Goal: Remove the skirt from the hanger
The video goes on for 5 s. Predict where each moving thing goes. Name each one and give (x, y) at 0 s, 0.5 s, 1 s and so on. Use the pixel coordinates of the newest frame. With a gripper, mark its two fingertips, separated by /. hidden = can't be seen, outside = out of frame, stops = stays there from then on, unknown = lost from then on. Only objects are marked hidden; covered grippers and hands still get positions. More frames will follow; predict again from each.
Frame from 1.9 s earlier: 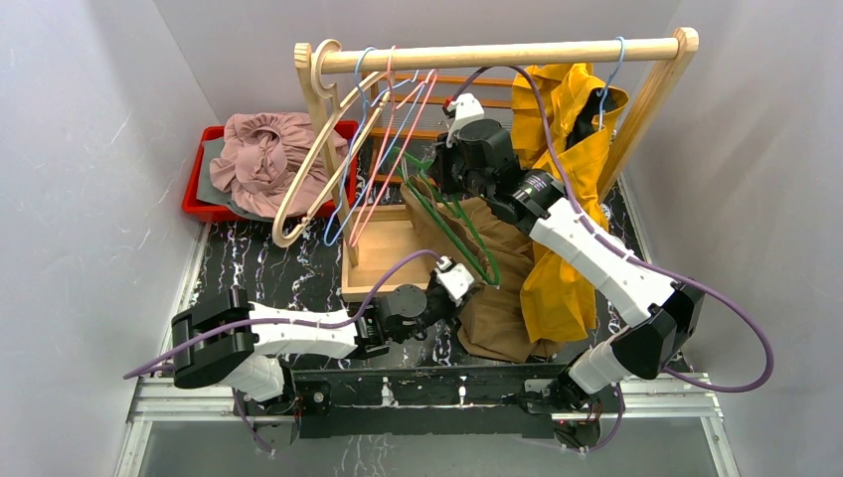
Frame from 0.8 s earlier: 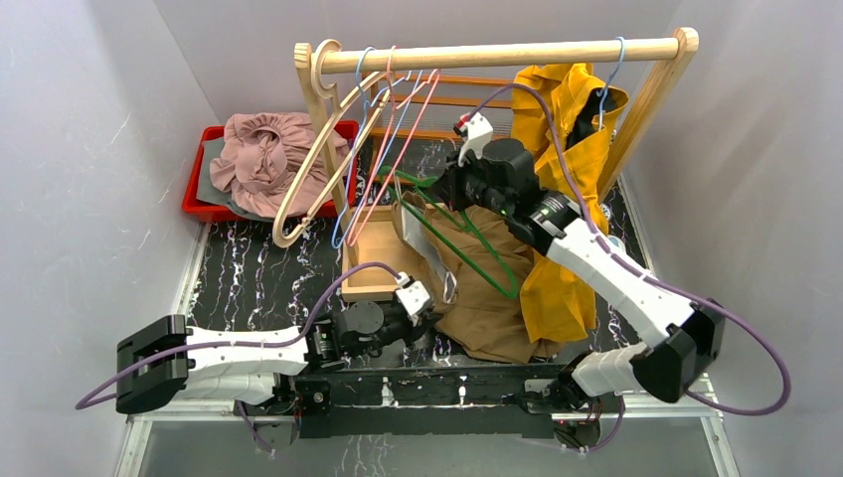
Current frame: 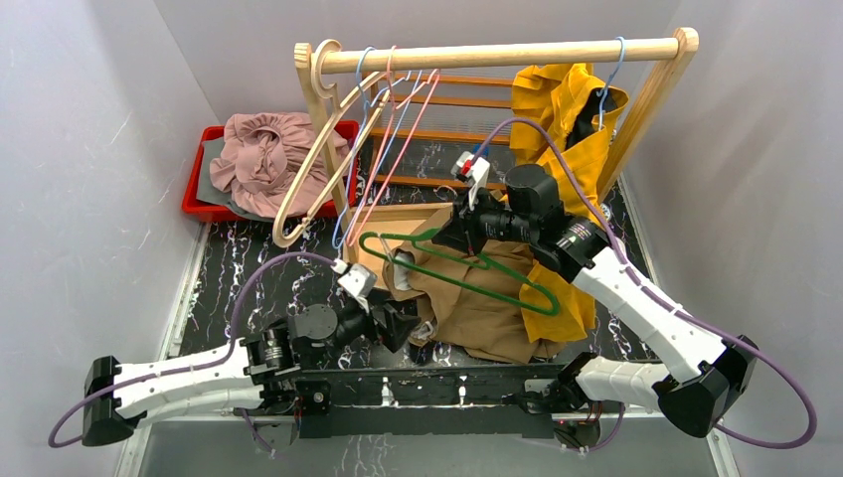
green hanger: (460, 269) (460, 273) (461, 278) (459, 279) (460, 280) (466, 280) (481, 275) (497, 240) (505, 189) (486, 149) (481, 141)
robot's left gripper: (389, 292)/(420, 315) (361, 278)/(392, 282) (355, 271)/(387, 269) (358, 266)/(367, 266) (351, 267)/(371, 267) (349, 269)/(377, 270) (352, 275)/(384, 273) (360, 287)/(389, 282) (359, 285)/(389, 280) (366, 289)/(394, 285) (368, 293)/(396, 289)
robot's right gripper: (432, 237)/(432, 236) (430, 248)/(430, 248) (426, 254)/(426, 254) (420, 252)/(420, 252) (421, 252)/(421, 252) (433, 247)/(433, 246) (456, 231)/(456, 231) (476, 196)/(477, 196) (505, 116)/(506, 116) (473, 87)/(474, 87) (465, 84)/(466, 84)

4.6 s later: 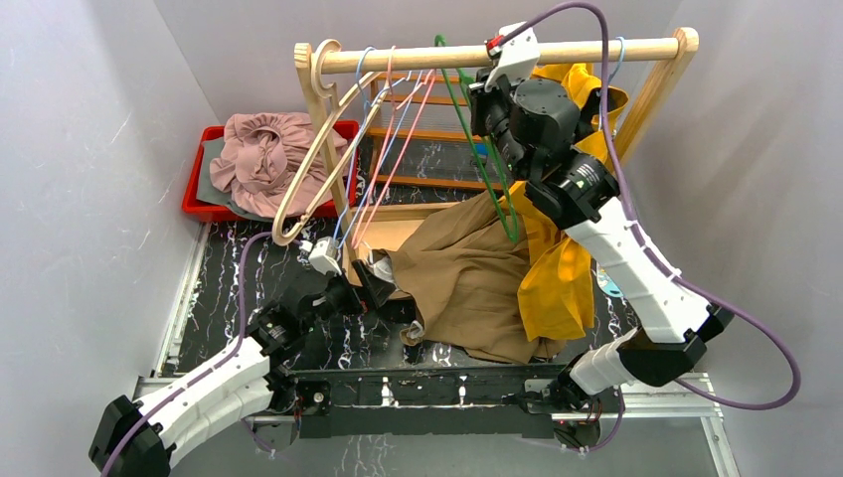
brown skirt: (466, 278) (466, 278) (466, 278) (466, 278) (460, 280) (435, 281) (405, 282) (346, 279) (294, 207) (290, 110) (264, 126)
robot's left gripper: (366, 289)/(394, 285) (367, 294)/(396, 290) (369, 296)/(398, 291) (381, 301)/(406, 291) (407, 297)/(427, 290) (393, 283)/(394, 282) (352, 269)/(353, 269) (312, 247)/(313, 247) (269, 194)/(271, 193) (246, 91)/(249, 91) outside
robot's right gripper: (473, 86)/(473, 86) (465, 84)/(466, 84) (454, 120)/(498, 108) (504, 161)/(553, 145) (506, 172)/(554, 156) (508, 174)/(556, 158) (503, 173)/(551, 157) (501, 169)/(549, 151) (512, 169)/(560, 148) (521, 164)/(571, 142) (518, 158)/(568, 140)

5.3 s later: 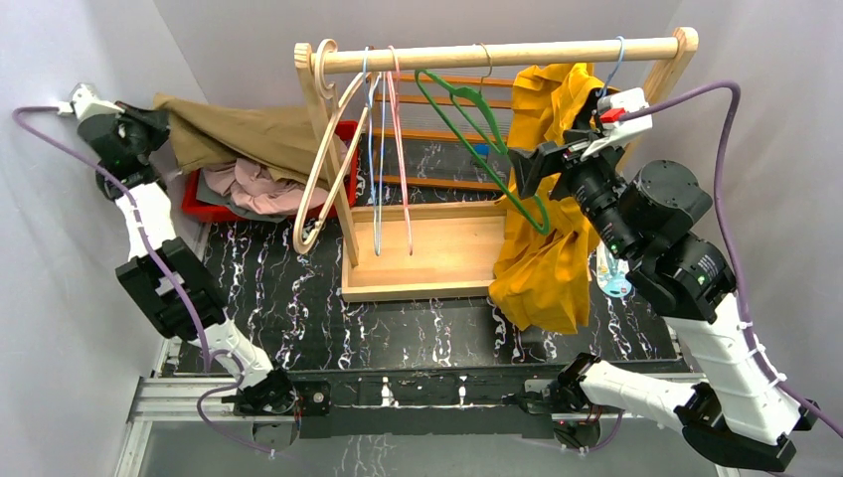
brown skirt: (250, 138) (271, 138) (286, 144) (291, 150) (289, 150) (285, 150) stops
yellow skirt: (551, 198) (551, 198) (551, 198) (551, 198) (551, 198) (551, 198) (551, 198) (547, 198) (538, 198) (547, 206) (544, 248)
light blue wire hanger: (595, 119) (595, 119) (595, 119) (595, 119) (595, 119) (595, 119) (595, 119) (587, 118) (569, 116) (574, 125) (572, 193)
robot's left gripper: (163, 109)/(164, 108) (194, 98)/(195, 98) (253, 137)/(254, 137) (253, 169)/(275, 163) (224, 145)/(263, 133) (280, 176)/(320, 169) (271, 203)/(310, 190) (304, 231)/(336, 222) (345, 242)/(366, 244) (378, 256)/(390, 267) (403, 275)/(415, 292)
robot's right gripper: (511, 146)/(563, 131) (510, 146)/(562, 130) (510, 147)/(561, 130) (506, 150)/(556, 134) (530, 144)/(585, 132) (577, 128)/(631, 130) (564, 127)/(614, 129) (576, 130)/(585, 131) (558, 124)/(559, 124) (571, 136)/(572, 136) (539, 218)/(540, 217)

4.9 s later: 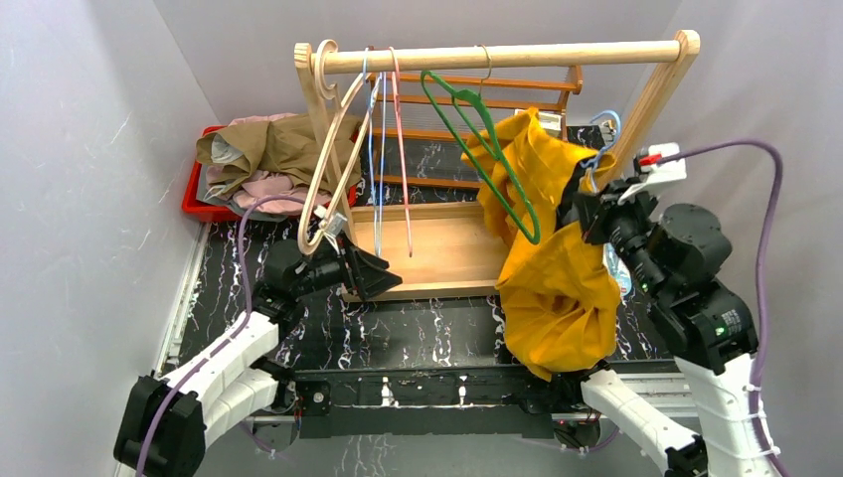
yellow skirt: (548, 242) (518, 288) (505, 290) (498, 287) stops
light blue wire hanger: (580, 187) (510, 241) (476, 257) (469, 260) (469, 264) (470, 282) (470, 290) (469, 290) (465, 277) (465, 269) (467, 262)
robot's left gripper: (389, 265)/(402, 279) (413, 283)/(426, 299) (425, 277)/(447, 297) (433, 271)/(459, 289) (443, 272)/(448, 275) (449, 274)/(452, 276) (450, 276)/(452, 278) (449, 276)/(452, 278) (445, 276)/(448, 277) (427, 267)/(453, 283) (456, 304)/(469, 320)
robot's right gripper: (573, 191)/(574, 191) (491, 247)/(492, 247) (464, 267)/(464, 267) (462, 276)/(462, 275) (468, 280)/(471, 279) (467, 260)/(486, 250) (475, 280)/(496, 260) (457, 288)/(465, 269) (456, 256)/(456, 256) (461, 244)/(461, 244) (461, 238)/(461, 238)

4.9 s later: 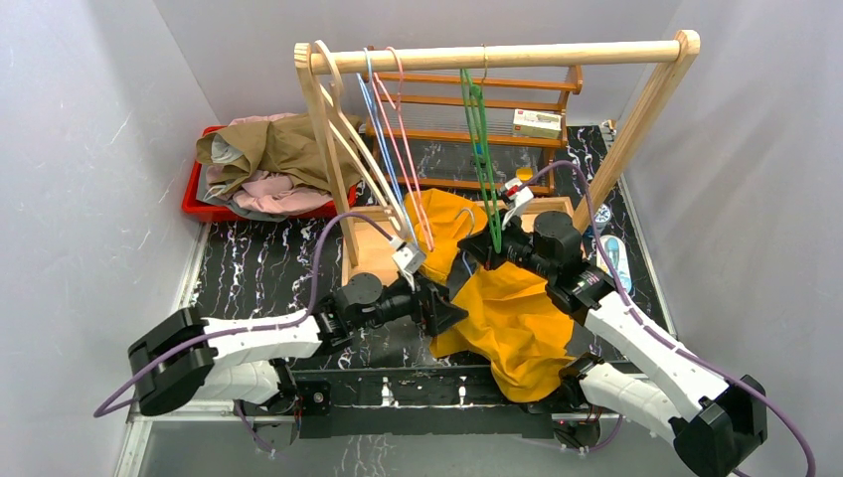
yellow skirt: (495, 291) (497, 291) (499, 291) (498, 290) (496, 291) (488, 292) (484, 291) stops
light blue wire hanger: (466, 264) (471, 251) (470, 240) (470, 234) (466, 251) (469, 286) (479, 311) (503, 300) (533, 235) (541, 176) (531, 150)
robot's left gripper: (449, 290)/(468, 311) (475, 318)/(476, 320) (491, 333)/(492, 334) (501, 332)/(502, 333) (466, 331)/(467, 332) (415, 304)/(441, 325) (382, 288)/(412, 301) (372, 289)/(404, 294) (370, 292)/(404, 297) stops
robot's right gripper: (460, 240)/(460, 240) (469, 223)/(469, 223) (468, 202)/(468, 202) (460, 195)/(460, 195) (459, 199)/(459, 199) (444, 247)/(444, 247) (458, 269)/(458, 269) (512, 246)/(512, 246) (546, 160)/(546, 160) (568, 92)/(568, 92) (535, 75)/(535, 75)

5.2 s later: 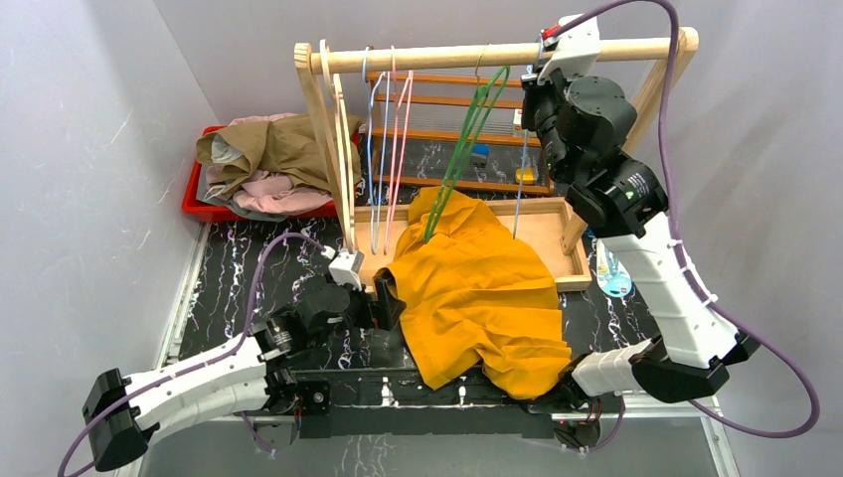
yellow skirt: (477, 293) (477, 293) (459, 293) (435, 293) (408, 292) (333, 249) (276, 173) (273, 157) (269, 142) (267, 135) (267, 136)
robot's left gripper: (371, 296)/(405, 303) (386, 313)/(417, 315) (409, 311)/(434, 314) (418, 306)/(419, 307) (377, 279)/(378, 279) (328, 249)/(329, 248) (258, 166)/(260, 165) (237, 34)/(239, 33) (224, 46)/(226, 44) (219, 133)/(220, 132) (212, 166)/(236, 143)
robot's right gripper: (535, 77)/(535, 77) (533, 97)/(543, 96) (516, 120)/(561, 112) (540, 125)/(589, 117) (537, 130)/(593, 120) (537, 134)/(593, 118) (554, 148)/(609, 128) (578, 163)/(632, 147) (563, 157)/(616, 142) (561, 157)/(615, 142) (567, 175)/(621, 164)

